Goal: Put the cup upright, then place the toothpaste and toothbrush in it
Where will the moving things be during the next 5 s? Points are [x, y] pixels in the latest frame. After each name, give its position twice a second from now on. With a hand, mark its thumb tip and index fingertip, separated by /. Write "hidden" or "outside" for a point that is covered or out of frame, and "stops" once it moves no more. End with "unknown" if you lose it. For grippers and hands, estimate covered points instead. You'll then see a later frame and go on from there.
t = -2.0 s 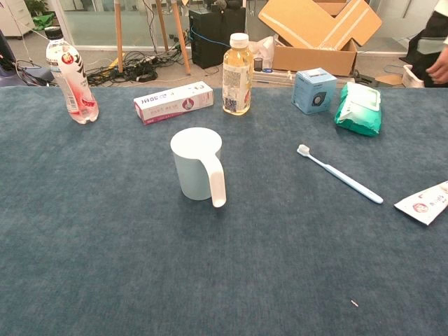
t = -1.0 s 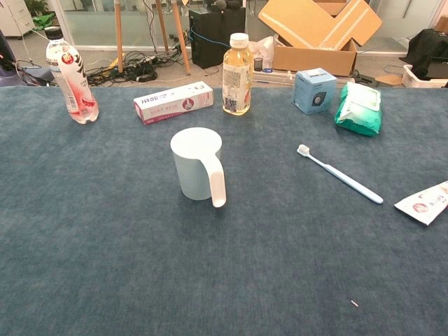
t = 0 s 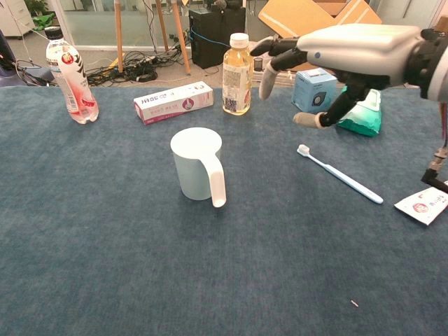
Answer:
light blue cup with white handle: [199, 165] [199, 165] [199, 165] [199, 165] [199, 165] [199, 164] [207, 158] [228, 148] [275, 136] [336, 150] [357, 172]
five-fingered robot hand: [295, 119]/[263, 97] [262, 146]/[228, 115] [235, 160]/[204, 132] [223, 168]/[196, 145] [225, 167]/[202, 151] [226, 167]/[211, 154] [221, 167]/[217, 155] [231, 159]/[235, 145] [278, 149]/[280, 132] [340, 163]/[344, 146] [363, 183]/[367, 167]

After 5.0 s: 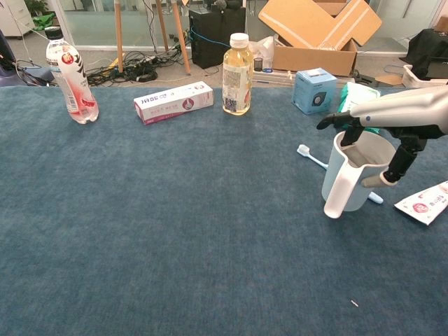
light blue cup with white handle: [357, 172] [367, 188] stops
five-fingered robot hand: [363, 183]/[367, 167] [373, 200]/[377, 183] [379, 201]/[364, 182] [396, 187]/[361, 163] [438, 144]/[386, 114] outside outside outside [447, 189]/[446, 167] [447, 195]/[435, 174] [447, 197]/[447, 183]

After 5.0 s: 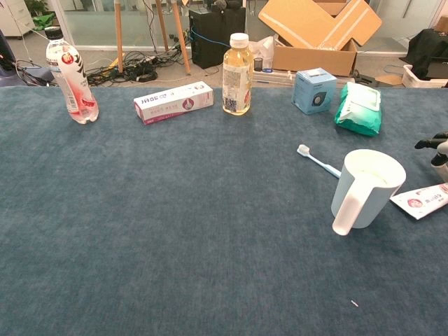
white toothpaste tube: [438, 195] [441, 192] [435, 195] [427, 187] [420, 175] [421, 156] [418, 129] [413, 96] [417, 114] [415, 135] [405, 154]
five-fingered robot hand: [447, 197]/[447, 183] [447, 200]/[447, 186] [447, 197]/[447, 183] [446, 181]/[445, 168] [441, 167]/[437, 155] [438, 143]/[430, 135] [439, 112]/[428, 103] [441, 72]/[428, 65] [446, 88]/[432, 80] [440, 114]/[426, 105] [422, 140]/[409, 132]

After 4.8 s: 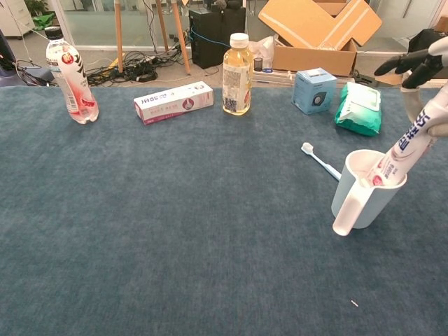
white toothpaste tube: [409, 149] [399, 160] [391, 164] stops
five-fingered robot hand: [428, 131]/[416, 124] [412, 153]/[398, 145] [406, 159]/[379, 146] [410, 146]/[363, 115] [432, 117]/[378, 81] [447, 101]/[403, 63] [447, 112]/[425, 77] [447, 116]/[401, 84] [434, 138]/[383, 118] [423, 154]/[379, 145] [428, 166]/[377, 164]

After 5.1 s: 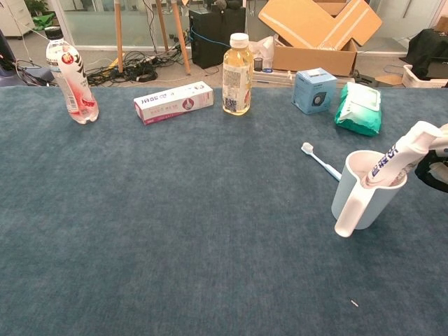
five-fingered robot hand: [430, 169]/[377, 167] [422, 171]/[373, 173] [414, 168]/[371, 171] [410, 169]/[370, 172] [406, 173]/[368, 176] [403, 176]/[366, 180] [402, 177]/[365, 180] [399, 176]/[363, 178] [398, 179]/[362, 181] [404, 174]/[367, 174] [406, 175]/[368, 175]

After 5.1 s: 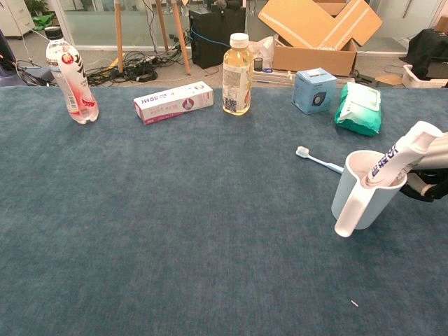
five-fingered robot hand: [406, 175]/[368, 176] [412, 164]/[372, 163] [410, 165]/[371, 165] [416, 154]/[373, 153] [426, 125]/[380, 130] [440, 118]/[401, 114] [428, 139]/[395, 123] [407, 154]/[380, 136] [390, 163]/[369, 150] [382, 167]/[367, 155] [379, 169]/[366, 157]

